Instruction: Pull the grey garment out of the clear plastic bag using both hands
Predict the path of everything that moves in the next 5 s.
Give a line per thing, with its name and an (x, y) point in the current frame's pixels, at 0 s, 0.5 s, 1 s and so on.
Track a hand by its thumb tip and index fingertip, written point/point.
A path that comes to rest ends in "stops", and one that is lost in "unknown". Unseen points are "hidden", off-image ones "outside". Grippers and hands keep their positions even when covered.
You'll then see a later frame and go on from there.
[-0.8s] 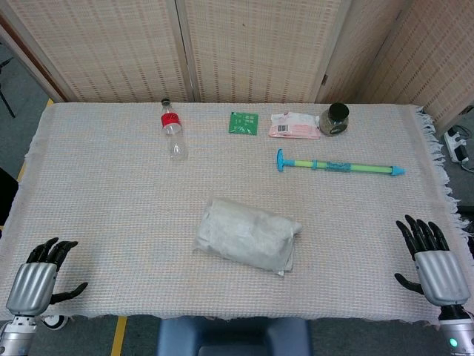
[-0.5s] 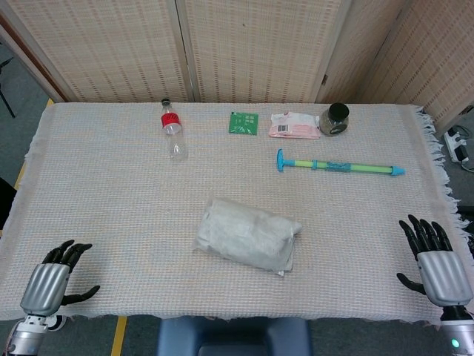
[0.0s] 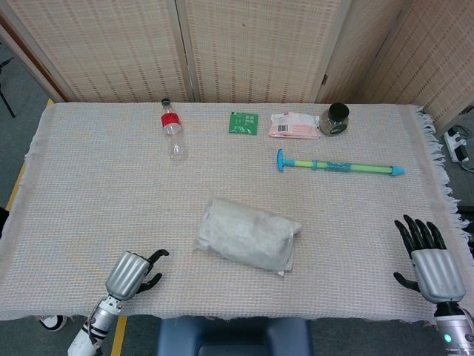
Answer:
left robot hand: (161, 274)/(169, 254) (181, 258)/(187, 241) (195, 252)/(201, 236) (206, 253)/(212, 238) (211, 252)/(214, 241) (212, 251)/(214, 246) (212, 257)/(213, 251) (209, 256)/(210, 250) (208, 256)/(210, 250) (208, 255)/(209, 249) (206, 252)/(208, 247)
right robot hand: (393, 274)/(395, 220) (395, 269)/(397, 217) (398, 267)/(401, 215) (400, 267)/(404, 214) (400, 267)/(404, 214) (388, 264)/(390, 219) (345, 253)/(343, 235) (317, 245)/(317, 232) (301, 244)/(301, 230) (292, 244)/(294, 228) (286, 245)/(290, 228)

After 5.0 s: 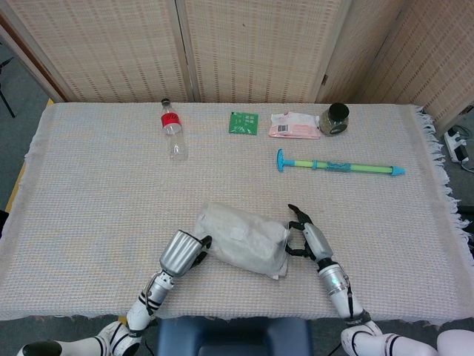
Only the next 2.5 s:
clear plastic bag: (241, 238) (236, 235) (219, 224) (188, 214) (180, 217) (177, 219)
grey garment: (243, 239) (246, 238) (266, 239) (309, 232) (323, 231) (321, 231)
left robot hand: (207, 253)/(208, 248) (199, 245)/(201, 240) (176, 228)/(178, 223) (144, 219)/(145, 214) (144, 236)/(150, 202) (124, 260)/(124, 211)
right robot hand: (286, 245)/(290, 228) (293, 242)/(296, 229) (324, 232)/(327, 222) (369, 213)/(373, 203) (384, 212)/(386, 179) (394, 240)/(396, 190)

